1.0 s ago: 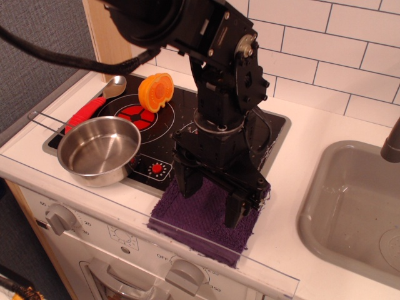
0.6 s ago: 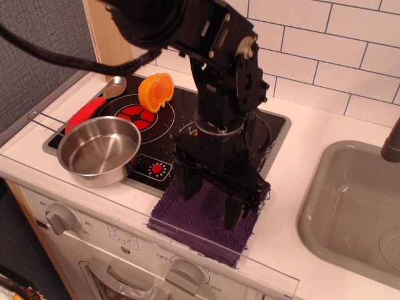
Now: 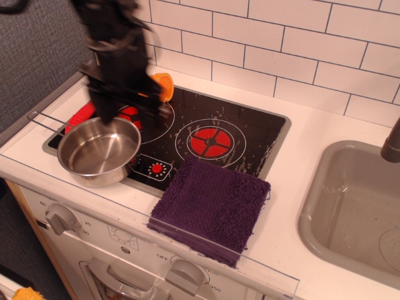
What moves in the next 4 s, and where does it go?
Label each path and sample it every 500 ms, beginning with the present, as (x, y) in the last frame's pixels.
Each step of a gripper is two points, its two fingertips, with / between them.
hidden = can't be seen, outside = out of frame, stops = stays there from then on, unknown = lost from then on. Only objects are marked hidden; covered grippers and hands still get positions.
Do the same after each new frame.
spoon with red handle: (95, 104) (95, 104) (95, 104) (94, 103) (92, 102) (102, 84) (119, 55) (180, 68) (222, 107)
steel pan with wire handle: (97, 149) (97, 149) (97, 149) (97, 149) (97, 149) (93, 150) (87, 150) (83, 150) (83, 150)
black robot gripper: (106, 121)/(148, 130) (60, 99)/(101, 109) (56, 96)/(95, 104) (69, 109)/(104, 117) (74, 110)/(98, 115) (89, 91)/(106, 96) (107, 61)/(125, 66) (169, 73)/(188, 79) (208, 114)/(228, 119)

